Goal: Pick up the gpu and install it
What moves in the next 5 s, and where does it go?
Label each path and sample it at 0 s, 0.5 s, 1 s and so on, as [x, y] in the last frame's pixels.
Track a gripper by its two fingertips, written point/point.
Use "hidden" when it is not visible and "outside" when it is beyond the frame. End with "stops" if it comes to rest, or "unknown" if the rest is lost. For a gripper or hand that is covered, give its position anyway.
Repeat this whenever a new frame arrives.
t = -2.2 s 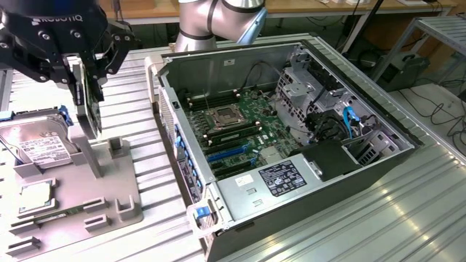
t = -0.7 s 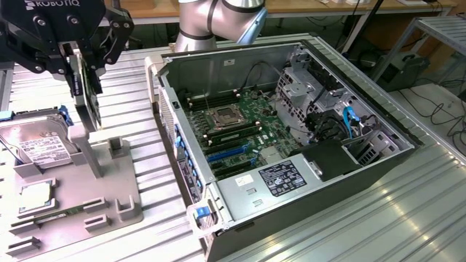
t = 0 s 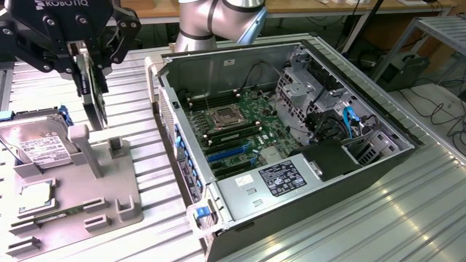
graphics card with fan: [92, 87] [98, 86] [103, 86] [109, 85] [114, 84] [118, 83] [124, 82] [130, 82] [134, 81] [141, 80] [148, 79]
gripper: [103, 92]/[87, 94] [108, 91]/[93, 93] [113, 90]/[98, 92] [118, 89]/[103, 92] [123, 88]/[108, 91] [127, 88]/[113, 90] [131, 87]/[117, 89] [136, 86]/[122, 89] [140, 86]/[126, 88] [146, 85]/[133, 87] [152, 84]/[138, 86]

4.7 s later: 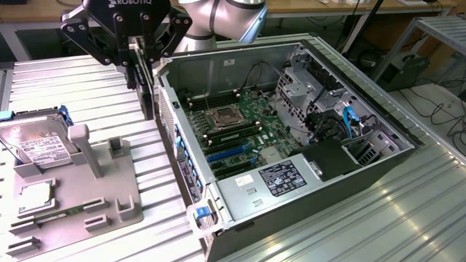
graphics card with fan: [143, 79] [151, 78] [157, 77] [161, 76] [166, 75] [170, 74] [175, 74] [180, 73] [185, 72] [189, 72] [193, 71]
gripper: [148, 84]/[135, 86] [153, 83]/[140, 86] [160, 82]/[147, 85] [165, 82]/[152, 84] [170, 81]/[157, 83] [174, 80]/[162, 82] [178, 80]/[166, 82] [182, 79]/[170, 81] [186, 78]/[174, 80] [190, 78]/[178, 80] [194, 77]/[182, 79]

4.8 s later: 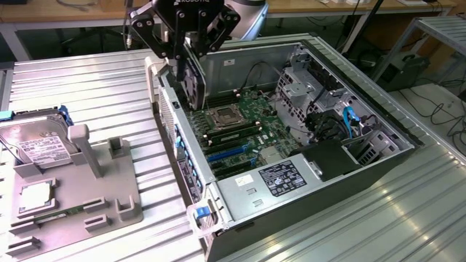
graphics card with fan: [191, 71] [196, 71] [200, 70] [204, 69] [208, 69] [212, 68] [215, 68] [218, 68] [220, 67] [223, 67] [225, 67]
gripper: [192, 77]/[181, 79] [196, 77]/[184, 79] [200, 76]/[188, 78] [204, 76]/[193, 78] [208, 76]/[196, 78] [211, 75]/[200, 77] [213, 75]/[203, 77] [216, 75]/[206, 77] [219, 74]/[209, 76] [222, 74]/[211, 76] [224, 74]/[213, 76]

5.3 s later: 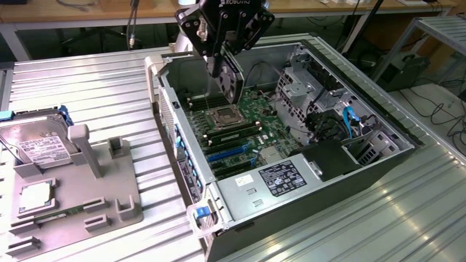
graphics card with fan: [226, 66] [230, 66] [234, 65] [237, 65] [242, 64] [247, 64] [251, 63] [256, 62] [259, 60] [263, 58] [267, 56]
gripper: [225, 74]/[215, 76] [228, 73]/[218, 75] [232, 73]/[222, 75] [235, 73]/[225, 75] [238, 73]/[228, 75] [242, 73]/[232, 75] [248, 72]/[238, 74] [254, 72]/[244, 73] [259, 70]/[250, 72] [260, 67]/[251, 68] [262, 64]/[254, 66]

